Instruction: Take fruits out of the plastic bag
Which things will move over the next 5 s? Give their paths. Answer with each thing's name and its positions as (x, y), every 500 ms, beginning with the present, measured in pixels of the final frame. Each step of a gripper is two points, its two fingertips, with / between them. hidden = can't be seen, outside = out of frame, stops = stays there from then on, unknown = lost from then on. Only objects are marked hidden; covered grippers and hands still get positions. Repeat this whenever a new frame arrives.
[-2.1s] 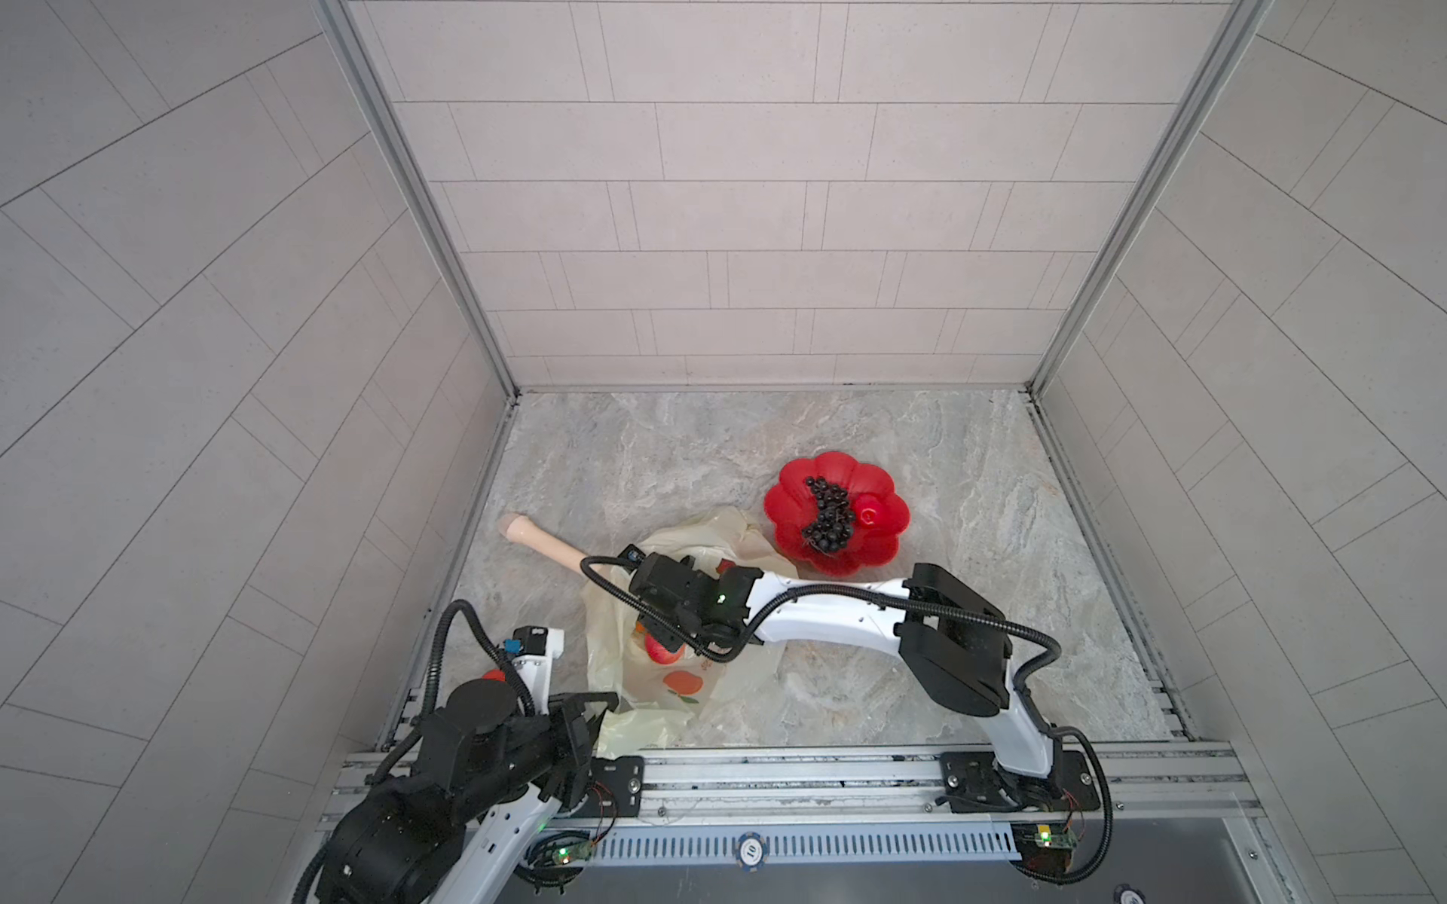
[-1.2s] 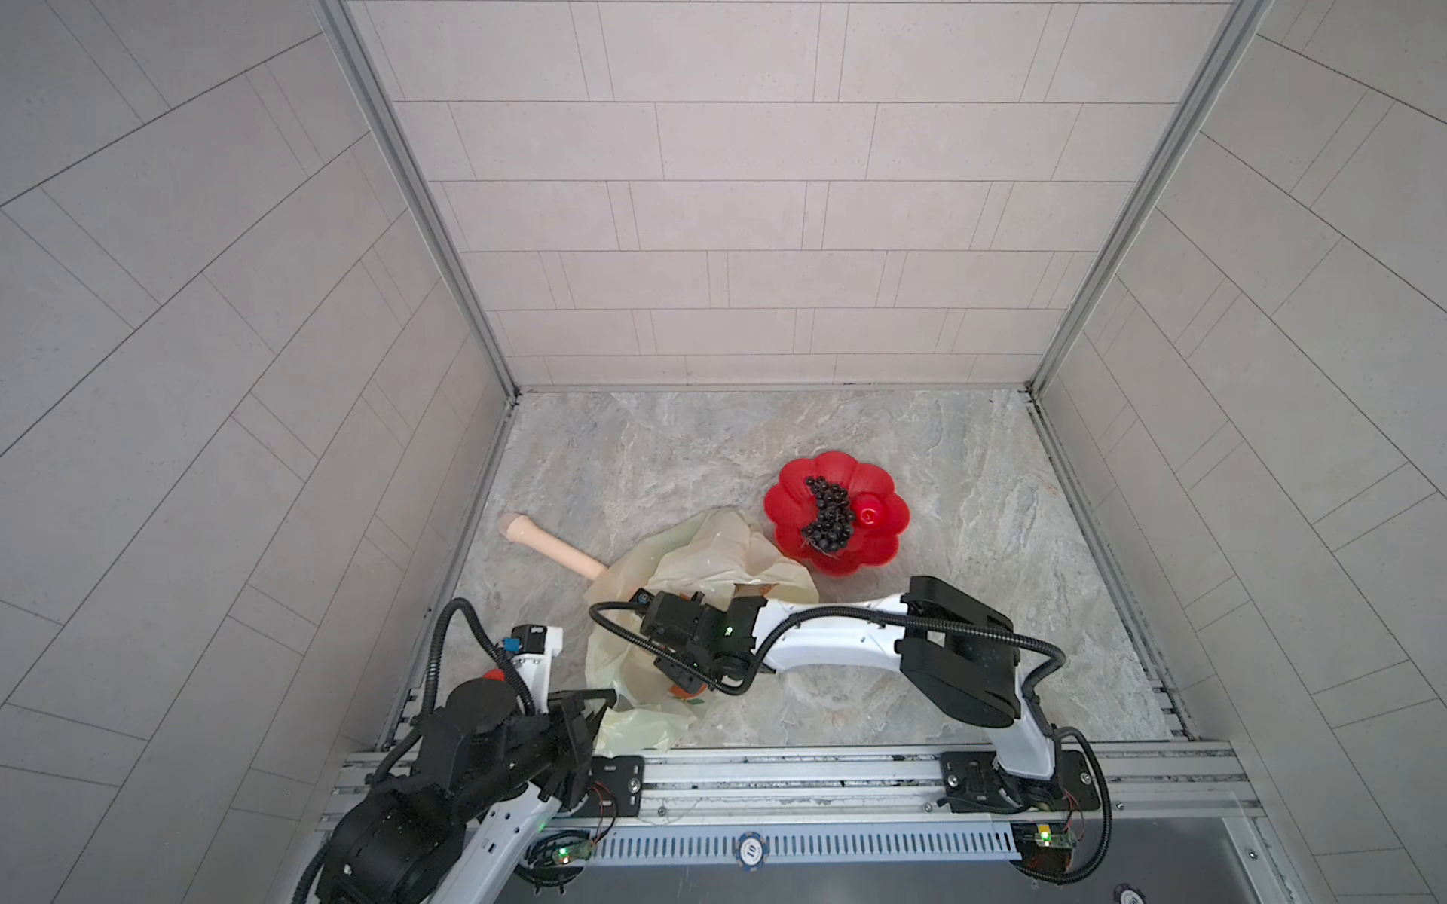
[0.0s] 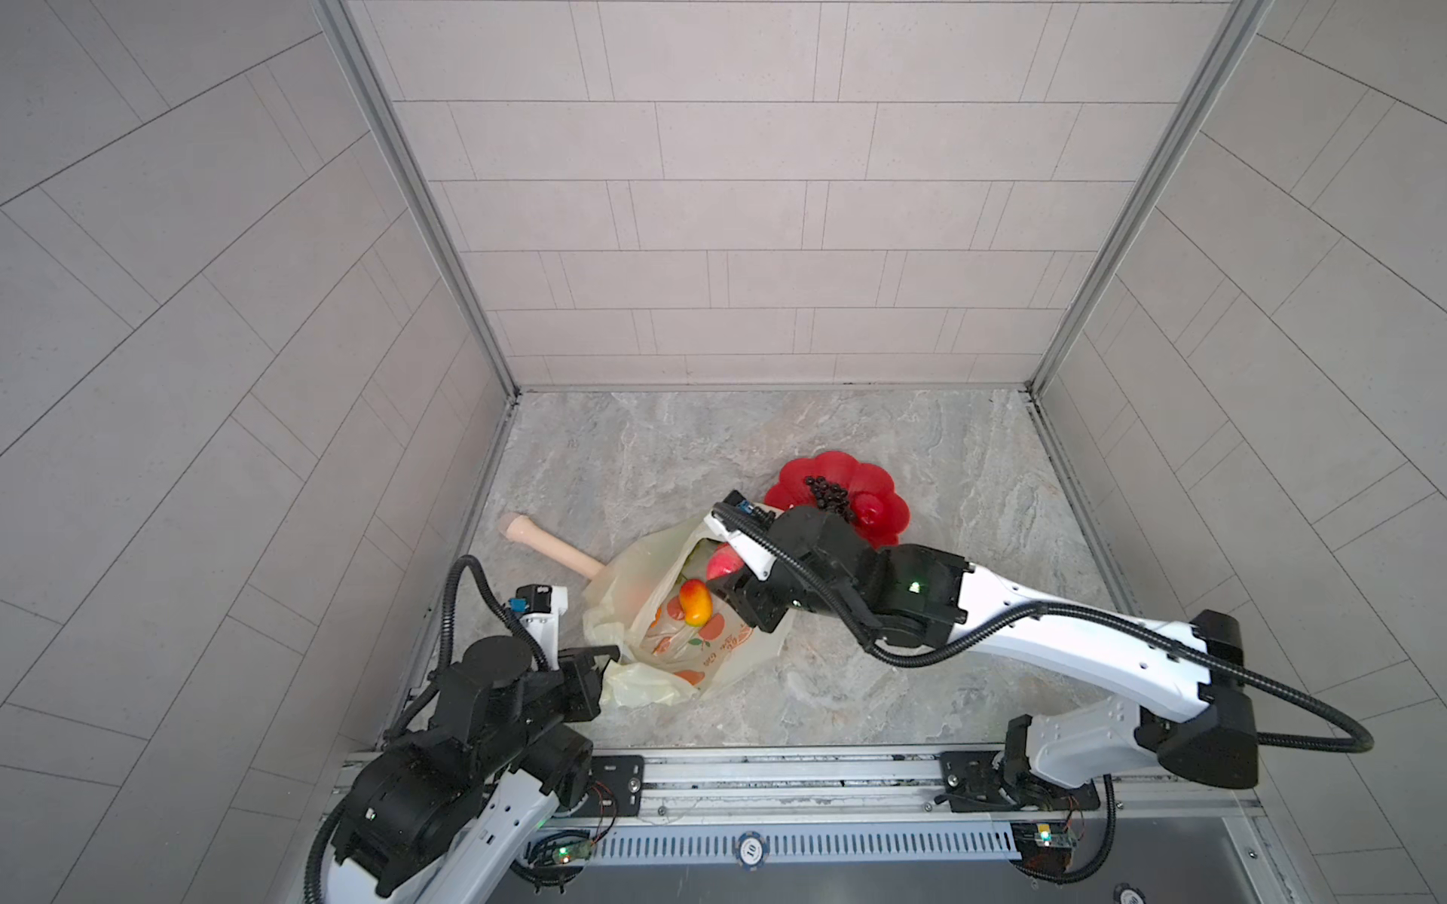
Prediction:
red apple: (728, 567) (785, 515) hidden hidden hidden (798, 508) stops
robot's right gripper: (709, 585)/(732, 556) (805, 490)/(835, 473) (817, 478)/(845, 468) (781, 500)/(806, 489) (780, 510)/(808, 497) (784, 480)/(817, 467) (761, 488)/(785, 466) (730, 602)/(744, 566) (709, 619)/(719, 579) (694, 608)/(708, 571) (697, 608)/(713, 576)

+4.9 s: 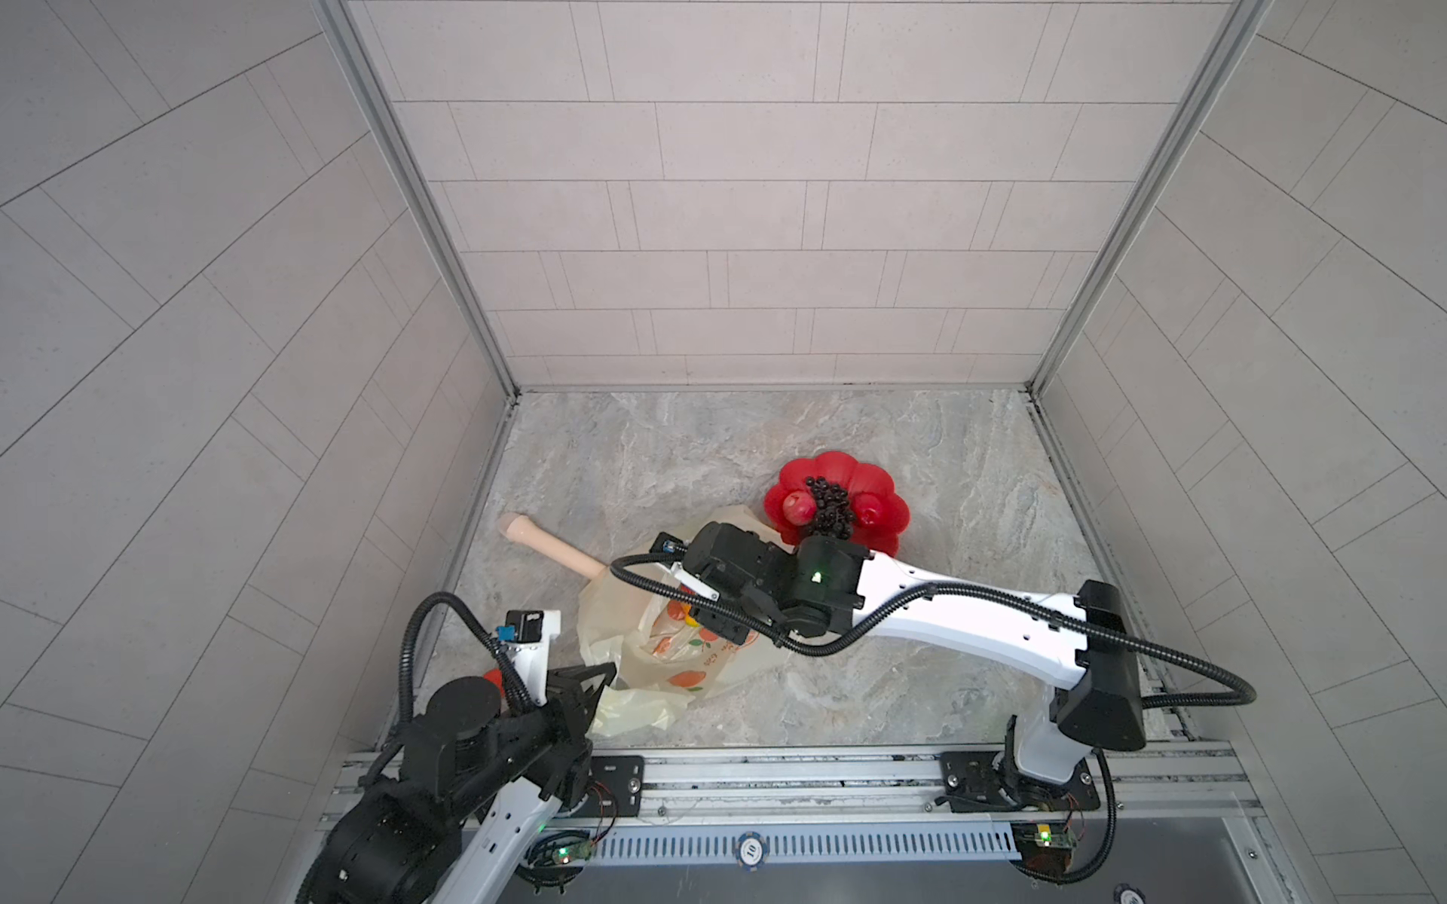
red-yellow mango: (694, 603) hidden hidden hidden hidden hidden hidden (693, 590) (720, 569) (801, 493) (838, 467)
robot's left gripper: (615, 666)/(615, 666) (624, 674)/(624, 674) (636, 687)/(636, 687) (638, 690)/(638, 690) (639, 687)/(639, 687) (641, 684)/(641, 684) (641, 682)/(641, 682) (638, 680)/(638, 680) stops
robot's right gripper: (697, 607)/(713, 574) (690, 618)/(712, 579) (694, 626)/(716, 587) (685, 618)/(711, 583) (678, 616)/(707, 587) (689, 612)/(708, 593) (692, 596)/(712, 576) (689, 609)/(708, 586) (703, 604)/(721, 577) (796, 515)/(820, 496) (843, 478)/(867, 467)

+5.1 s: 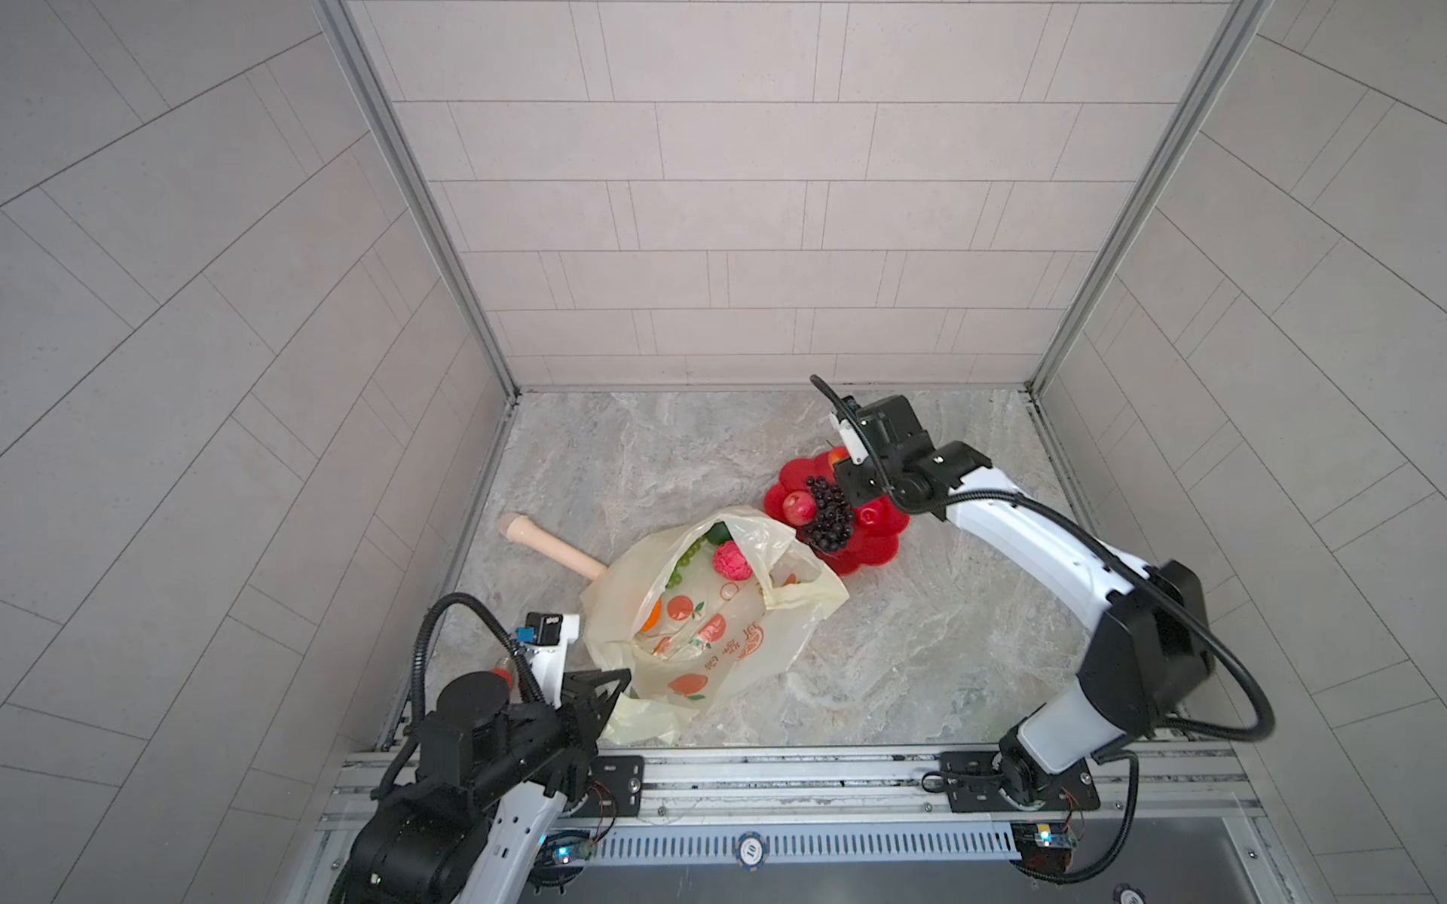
robot's left gripper: (630, 672)/(630, 672) (625, 669)/(625, 669) (625, 668)/(625, 668) (627, 670)/(627, 670) (629, 670)/(629, 670) (629, 670)/(629, 670) (635, 675)/(635, 675) (639, 704)/(639, 704) (636, 707)/(636, 707) (627, 683)/(627, 683) (622, 655)/(622, 655)
robot's right gripper: (837, 477)/(859, 466) (833, 481)/(852, 469) (835, 488)/(863, 470) (842, 482)/(869, 465) (838, 468)/(850, 461) (836, 464)/(849, 458) (784, 516)/(796, 497) (731, 620)/(739, 593) (694, 617)/(707, 588) (689, 572)/(709, 544) (712, 561)/(737, 535)

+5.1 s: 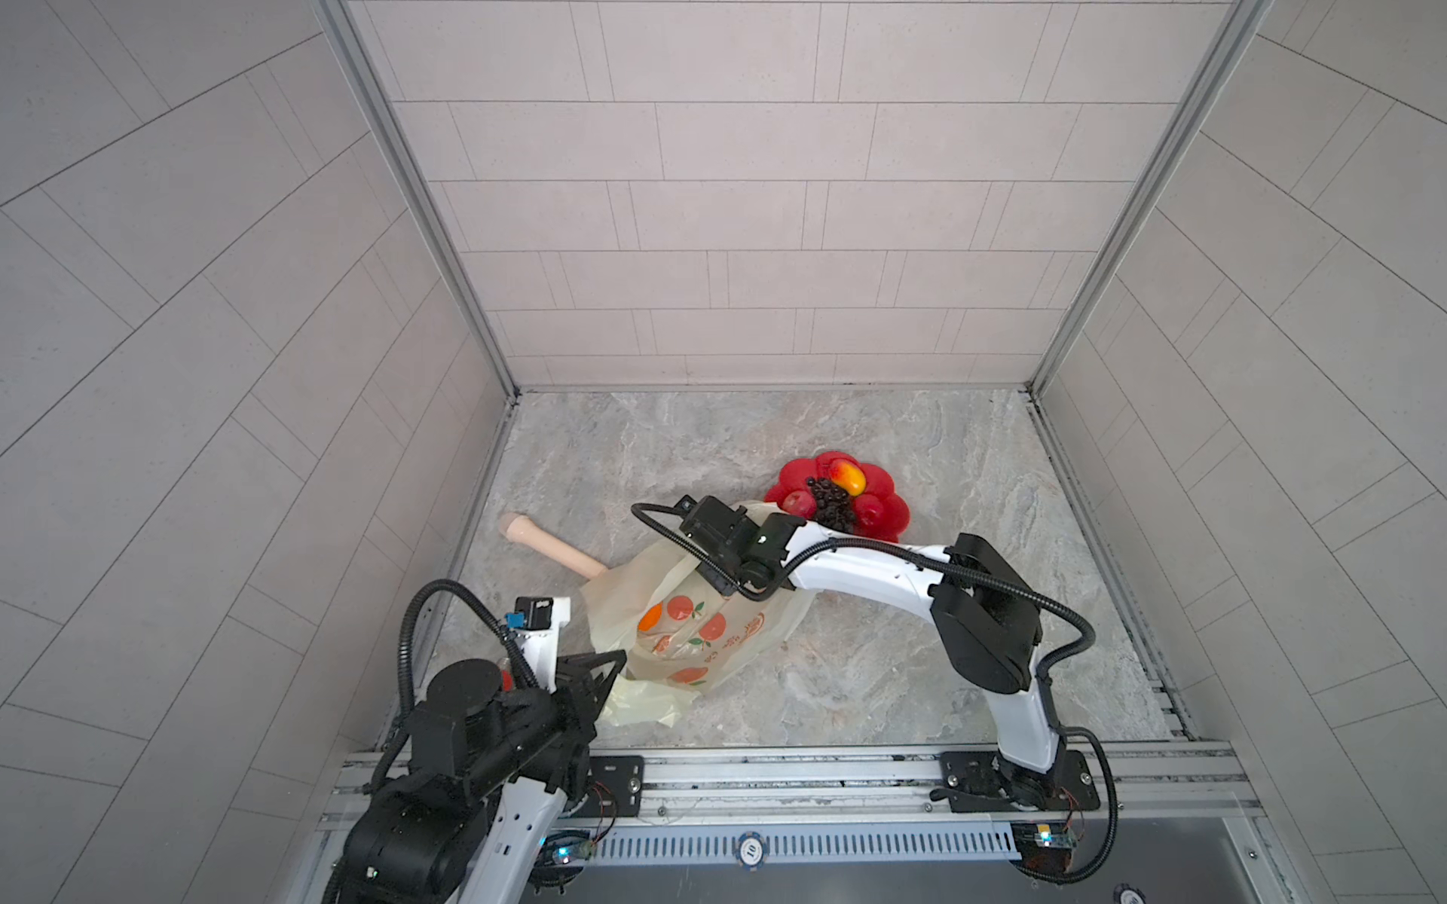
bumpy pink fruit: hidden hidden hidden hidden (720, 557) (719, 559) (765, 527) (828, 503) (884, 496) (875, 517) (867, 532)
robot's right gripper: (712, 565)/(737, 538) (714, 571)/(742, 540) (726, 574)/(750, 547) (722, 565)/(746, 538) (710, 576)/(732, 546) (702, 585)/(721, 550) (740, 564)/(759, 524) (856, 475)/(892, 453) (883, 494)/(917, 486) (854, 527)/(884, 523) (849, 538)/(882, 534)

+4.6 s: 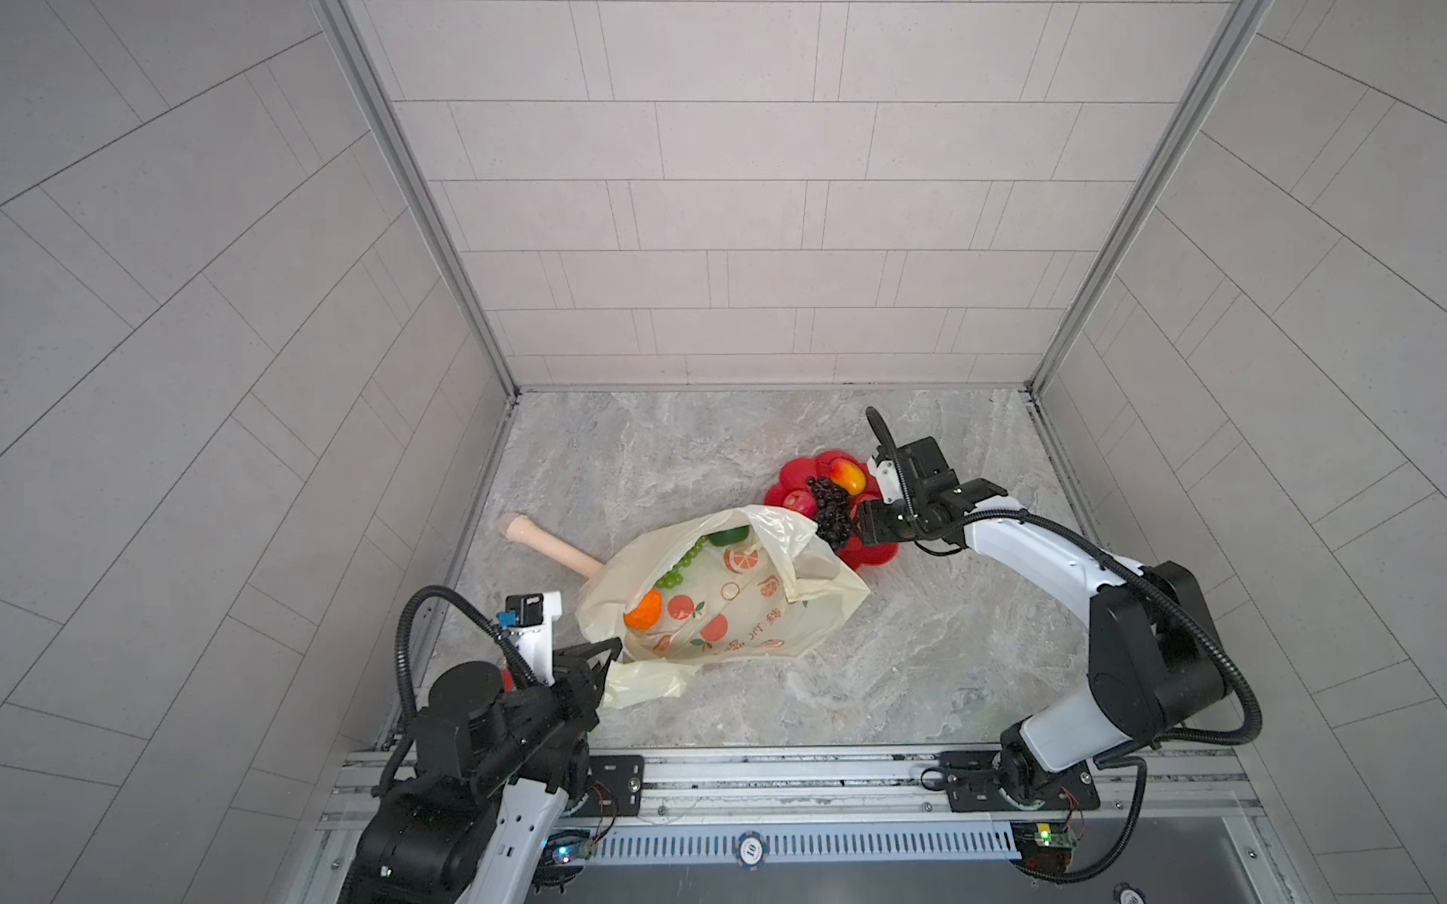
pale yellow plastic bag: (712, 597) (712, 597) (712, 597) (712, 597) (710, 597) (707, 597) (705, 604) (706, 615) (708, 617) (701, 620) (691, 623)
robot's left gripper: (620, 640)/(620, 640) (620, 640)/(620, 640) (619, 640)/(619, 640) (619, 640)/(619, 640) (622, 637)/(622, 637) (628, 632)/(628, 632) (631, 641)/(631, 641) (635, 674)/(635, 674) (630, 681)/(630, 681) (633, 697)/(633, 697) (614, 689)/(614, 689)
robot's right gripper: (852, 528)/(882, 524) (849, 538)/(883, 534) (849, 533)/(888, 527) (857, 520)/(890, 515) (799, 503)/(819, 483) (730, 620)/(734, 586) (704, 609)/(709, 580) (679, 590)/(694, 557) (686, 680)/(697, 640) (682, 628)/(700, 593) (641, 619)/(669, 572)

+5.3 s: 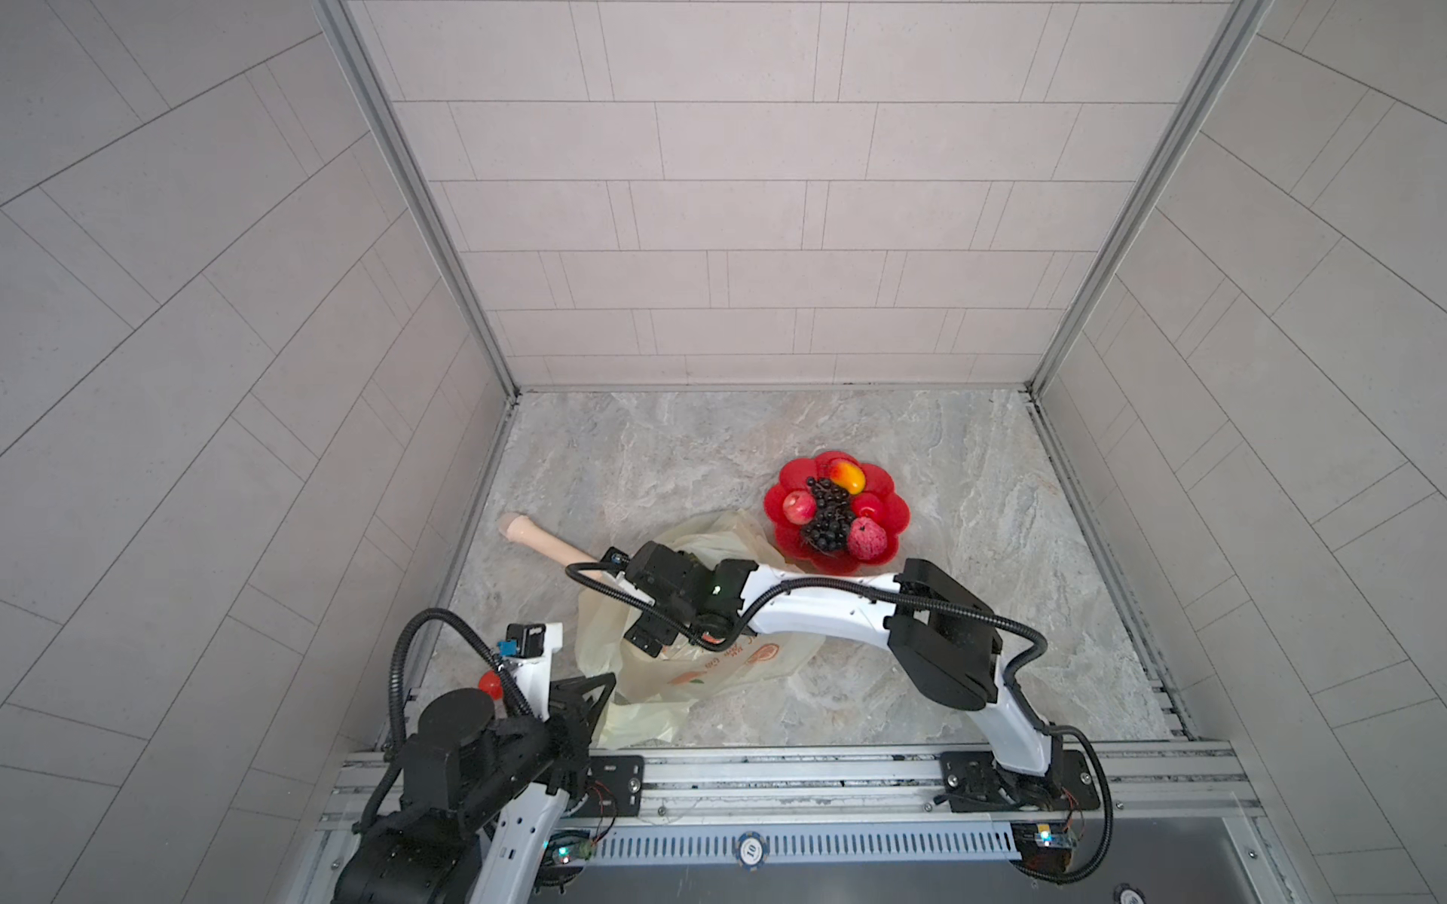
orange: hidden hidden hidden (672, 601) (712, 551) (805, 475) (852, 443) hidden hidden hidden hidden
robot's left gripper: (615, 677)/(615, 677) (616, 672)/(616, 672) (614, 667)/(614, 667) (611, 659)/(611, 659) (601, 648)/(601, 648) stops
robot's right gripper: (628, 628)/(660, 575) (618, 626)/(645, 583) (639, 611)/(660, 577) (660, 621)/(680, 584) (690, 573)/(714, 533) (783, 490)/(819, 461) (832, 450)/(868, 436) (798, 469)/(828, 458) (787, 464)/(815, 454) (792, 470)/(821, 460) (793, 480)/(832, 467)

